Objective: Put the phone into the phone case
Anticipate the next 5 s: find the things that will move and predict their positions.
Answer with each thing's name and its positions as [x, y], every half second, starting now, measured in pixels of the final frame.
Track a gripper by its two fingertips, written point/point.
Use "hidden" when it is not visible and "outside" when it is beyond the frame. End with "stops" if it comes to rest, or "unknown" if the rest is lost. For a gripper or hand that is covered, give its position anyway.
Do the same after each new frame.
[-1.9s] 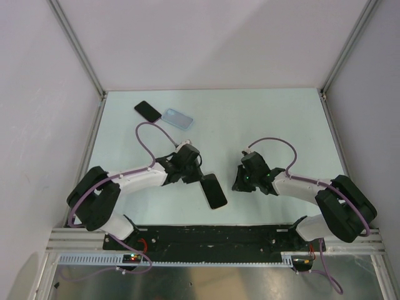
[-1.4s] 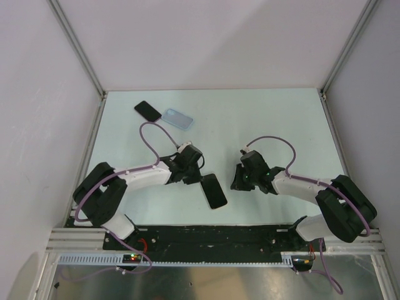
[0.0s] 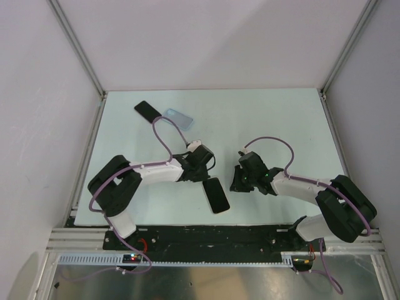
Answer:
robot's left gripper: [203, 177]/[205, 177] [197, 179]/[204, 178] [201, 183]/[206, 182] [203, 184]/[206, 184] stops
robot's right gripper: [231, 189]/[232, 189] [231, 188]/[233, 188] [231, 188]/[233, 188] [231, 188]/[233, 189] [231, 189]/[232, 189] [231, 187]/[236, 187] [217, 204]/[222, 201] [210, 209]/[214, 207] [213, 212]/[216, 210] stops

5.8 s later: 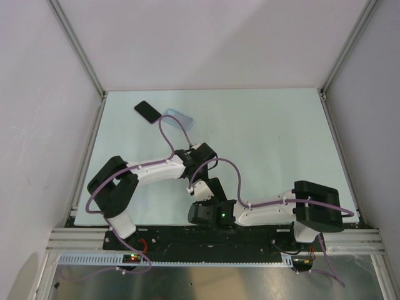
robot's left gripper: [204, 186]/[204, 186] [204, 185]/[204, 185] [203, 180]/[210, 179] [193, 176]/[203, 174] [193, 183]/[197, 182] [197, 183]/[200, 183] [199, 182]/[202, 181] [203, 181]/[204, 181] stops
robot's right gripper: [212, 211]/[213, 210] [210, 205]/[210, 204] [214, 195]/[232, 189] [208, 201]/[226, 192] [208, 182]/[226, 178] [208, 181]/[225, 177] [208, 182]/[223, 179] [208, 183]/[221, 180] [208, 183]/[221, 180] [208, 183]/[221, 181] [213, 184]/[227, 182]

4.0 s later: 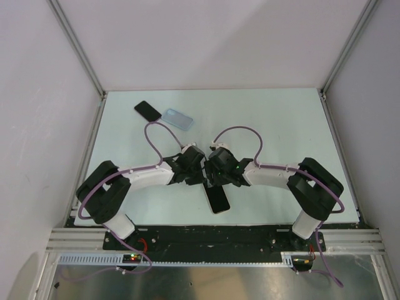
black phone in cream case: [216, 195] [216, 195] [216, 195] [216, 195] [216, 195] [216, 195] [216, 195] [216, 195] [214, 195] [220, 185] [229, 173]
robot's left gripper: [203, 182]/[204, 181] [203, 183]/[203, 183] [203, 182]/[204, 182] [202, 185]/[210, 184] [204, 202]/[208, 201] [209, 208]/[212, 207] [213, 211]/[214, 211] [206, 204]/[211, 203] [188, 180]/[196, 178] [185, 179]/[194, 177] [184, 169]/[192, 166]
robot's right gripper: [208, 183]/[221, 180] [208, 183]/[221, 181] [212, 184]/[226, 182] [217, 196]/[234, 192] [217, 206]/[232, 201] [218, 206]/[229, 203] [218, 206]/[229, 203] [218, 201]/[235, 198] [205, 202]/[224, 195] [204, 200]/[221, 193] [227, 172]/[243, 170]

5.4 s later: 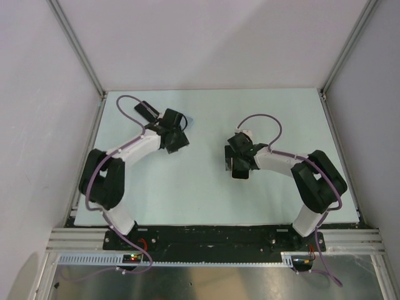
light blue phone case: [177, 119] [177, 119] [177, 119] [177, 124] [181, 141] [190, 159] [194, 166] stops
robot's left gripper: [178, 149]/[186, 144] [172, 133]/[180, 126] [171, 125]/[176, 120] [173, 128]/[173, 128] [179, 152]/[179, 152] [180, 172]/[193, 169] [153, 132]/[170, 121] [140, 116]/[156, 108] [140, 114]/[156, 106] [145, 121]/[157, 113] [147, 120]/[158, 112]
robot's right gripper: [231, 167]/[250, 166] [227, 157]/[247, 157] [229, 153]/[249, 154] [230, 152]/[249, 153] [231, 153]/[250, 154] [231, 154]/[250, 155] [231, 154]/[251, 155] [229, 155]/[248, 156] [227, 153]/[244, 154] [224, 155]/[241, 156] [223, 156]/[239, 158]

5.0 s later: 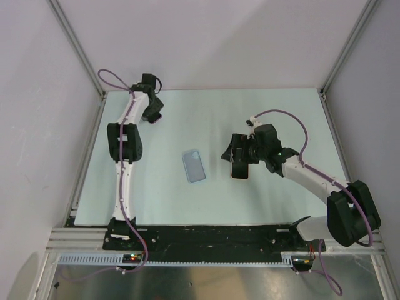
bare black phone: [148, 111] [148, 111] [148, 111] [148, 111] [148, 111] [148, 111] [149, 112] [152, 114] [156, 120] [163, 132] [170, 144]
robot's left gripper: [147, 120]/[158, 112] [149, 120]/[157, 114] [144, 116]/[149, 112] [127, 97]/[130, 93] [134, 96]/[135, 96] [135, 95]/[135, 95] [138, 100]/[138, 100] [141, 102]/[141, 102] [150, 107]/[150, 107] [161, 118]/[161, 118] [169, 129]/[169, 129]
robot's right gripper: [223, 156]/[239, 158] [222, 155]/[238, 156] [213, 143]/[228, 146] [206, 139]/[219, 142] [206, 140]/[218, 143] [206, 140]/[218, 143] [207, 139]/[219, 143] [208, 139]/[221, 143] [213, 139]/[225, 143] [218, 144]/[230, 148] [219, 152]/[233, 155]

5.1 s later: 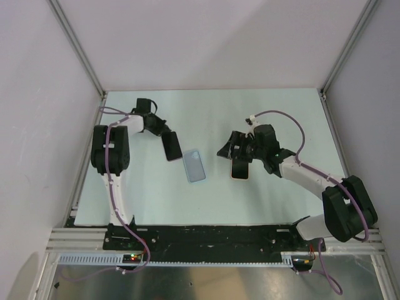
light blue phone case: [194, 166] [194, 166] [194, 166] [194, 166] [194, 166] [194, 166] [194, 166] [202, 164] stops
bare black phone: [171, 146] [174, 163] [178, 182] [179, 188] [180, 188] [180, 189] [183, 192] [199, 196] [208, 196] [208, 197] [204, 203]
robot's left gripper: [170, 131]/[170, 131] [172, 147]/[172, 147] [173, 165]/[173, 165] [158, 173]/[164, 166] [152, 160]/[159, 151] [151, 160]/[158, 152] [150, 150]/[157, 142] [171, 149]/[180, 145] [182, 154]/[190, 152] [187, 155]/[191, 154] [185, 155]/[191, 155]
robot's right gripper: [218, 153]/[232, 156] [202, 158]/[218, 158] [183, 176]/[200, 171] [176, 191]/[194, 183] [175, 198]/[193, 188] [173, 199]/[191, 189] [177, 200]/[191, 193] [199, 204]/[214, 196] [205, 206]/[220, 199] [205, 202]/[219, 195] [209, 194]/[219, 190]

